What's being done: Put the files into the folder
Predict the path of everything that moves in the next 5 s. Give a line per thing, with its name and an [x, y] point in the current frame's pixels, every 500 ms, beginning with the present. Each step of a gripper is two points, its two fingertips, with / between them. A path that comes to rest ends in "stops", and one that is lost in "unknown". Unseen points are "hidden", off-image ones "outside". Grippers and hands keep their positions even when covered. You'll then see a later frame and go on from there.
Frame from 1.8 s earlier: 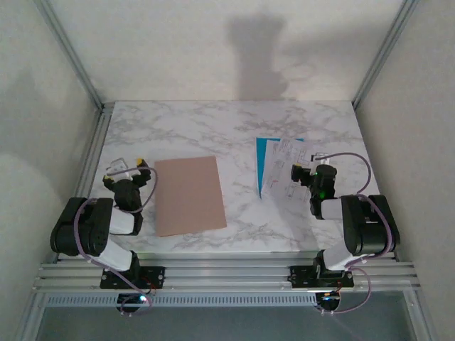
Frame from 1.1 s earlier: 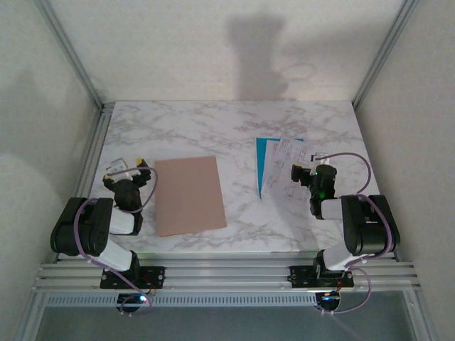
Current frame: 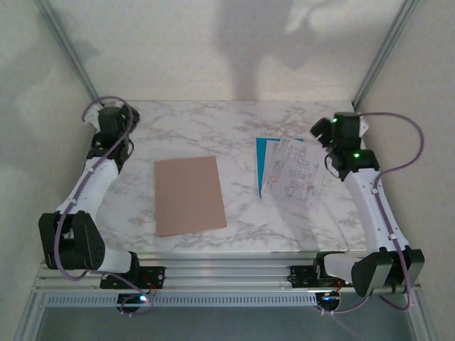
brown folder: [190, 195] [190, 195] [193, 192] [204, 173] [209, 168] stops
robot's left gripper: [111, 130]/[126, 111] [147, 199]/[162, 188] [159, 193]/[163, 190] [173, 169]/[175, 168] [178, 164]/[183, 161] [173, 171]/[183, 162] [180, 186]/[190, 175] [186, 197]/[194, 184] [189, 199]/[193, 186] [193, 196]/[196, 186] [199, 192]/[200, 187]
robot's right gripper: [321, 127]/[340, 145] [241, 174]/[257, 178] [234, 181]/[249, 184] [237, 176]/[253, 180] [234, 174]/[248, 179] [226, 169]/[240, 174] [225, 172]/[239, 176] stops

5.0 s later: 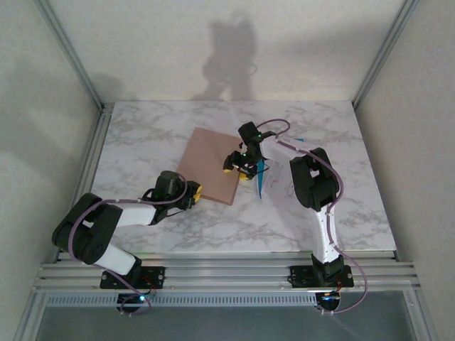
brown folder: [211, 166] [211, 164] [212, 163] [213, 163] [214, 162] [214, 161] [215, 159] [214, 158] [210, 160] [192, 162] [190, 166]
robot's left gripper: [199, 192]/[200, 187] [200, 184]/[200, 184] [197, 192]/[203, 177] [197, 170]/[213, 163] [221, 173]/[241, 182] [223, 175]/[224, 176] [214, 168]/[215, 168] [206, 165]/[206, 165] [171, 161]/[178, 160] [117, 177]/[126, 166] [115, 155]/[122, 143]
robot's right gripper: [226, 172]/[239, 177] [228, 170]/[236, 176] [231, 165]/[231, 165] [233, 162]/[233, 162] [232, 156]/[232, 156] [233, 157]/[233, 157] [250, 133]/[261, 146] [238, 170]/[238, 170] [238, 174]/[238, 174] [238, 174]/[238, 174] [241, 176]/[241, 176]

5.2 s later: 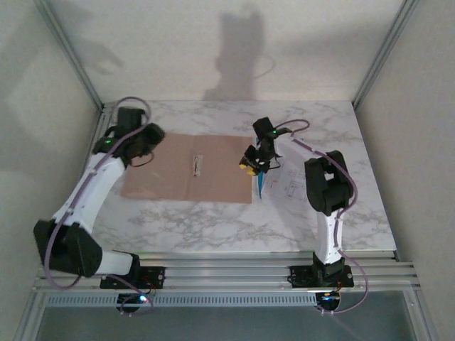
brown folder: [191, 167] [191, 167] [193, 167] [201, 168] [203, 169] [209, 170] [219, 174] [227, 177] [227, 180] stops
white sheet with printed diagrams: [296, 173] [296, 173] [296, 172] [295, 172] [293, 171] [290, 172] [286, 173] [282, 174] stops
white printed sheet: [287, 171] [287, 171] [287, 171] [287, 171] [285, 171] [283, 172] [279, 173] stops
blue sheet: [282, 168] [282, 168] [282, 168] [282, 168] [282, 168] [281, 169] [277, 169] [274, 170] stops
robot's left gripper: [152, 141]/[159, 134] [224, 161]/[225, 160] [233, 171]/[234, 171] [243, 172]/[245, 172] [222, 151]/[233, 147] [206, 162]/[216, 159] [221, 167]/[227, 165] [231, 171]/[234, 169] [230, 176]/[232, 174] [227, 174]/[235, 167] [255, 161]/[264, 158]
robot's right gripper: [243, 167]/[248, 171] [310, 173]/[315, 180] [312, 183]/[316, 189] [311, 184]/[316, 190] [311, 183]/[315, 189] [309, 183]/[313, 188] [305, 182]/[310, 188] [300, 186]/[305, 191] [300, 183]/[306, 191] [301, 181]/[307, 188] [298, 184]/[302, 188]

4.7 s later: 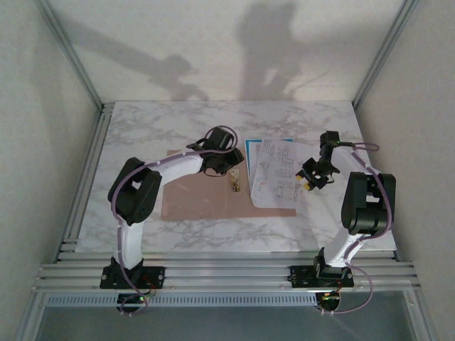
white sheet with printed diagrams: [280, 173] [280, 173] [280, 173] [280, 173] [268, 172] [255, 170] [242, 168] [231, 174] [221, 179] stops
robot's left gripper: [231, 166]/[241, 160] [257, 169]/[266, 167] [254, 173]/[263, 171] [256, 175]/[264, 173] [260, 174]/[260, 174] [252, 168]/[252, 168] [216, 172]/[216, 172] [197, 182]/[197, 182] stops
robot's right gripper: [299, 180]/[304, 186] [298, 186]/[302, 190] [298, 188]/[302, 192] [298, 188]/[302, 192] [298, 187]/[302, 192] [297, 167]/[307, 178] [276, 162]/[287, 171] [246, 166]/[257, 173] [237, 171]/[247, 177] [233, 174]/[242, 179] [228, 171]/[236, 177]

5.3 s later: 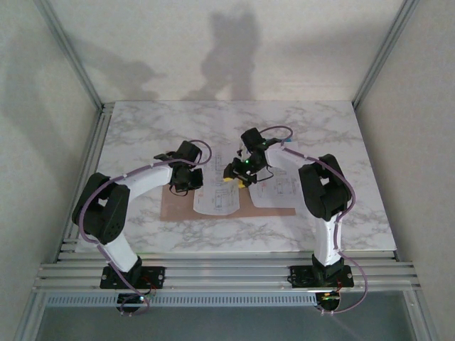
white sheet with printed diagrams: [217, 178] [217, 179] [227, 166] [227, 152] [220, 156] [216, 163] [208, 175] [202, 176] [198, 178] [195, 179] [194, 181]
robot's left gripper: [196, 185]/[196, 185] [196, 186]/[196, 186] [173, 184]/[184, 178] [155, 200]/[156, 199] [159, 211]/[159, 210] stops
robot's right gripper: [225, 180]/[233, 185] [230, 188]/[231, 189] [240, 175]/[240, 175] [242, 165]/[242, 165] [232, 171]/[232, 171] [229, 176]/[229, 176] [222, 185]/[222, 185] [216, 185]/[216, 185] [215, 186]/[215, 186] [208, 188]/[208, 188] [206, 191]/[206, 191]

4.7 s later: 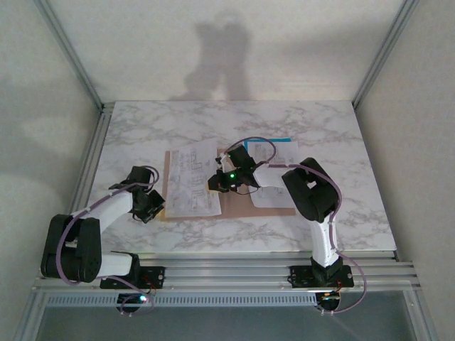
robot's left gripper: [159, 211]/[159, 210] [159, 211]/[159, 210] [159, 211]/[159, 210] [162, 210]/[162, 210] [186, 193]/[187, 193] [205, 209]/[205, 209] [205, 211]/[205, 211] [207, 210]/[207, 210] stops
robot's right gripper: [207, 189]/[207, 189] [206, 192]/[206, 192] [207, 195]/[207, 195] [208, 189]/[218, 191] [236, 184]/[236, 184] [236, 197]/[236, 197] [235, 189]/[235, 189] [236, 189]/[236, 189] [237, 189]/[237, 189] [239, 189]/[239, 189] [245, 172]/[245, 172]

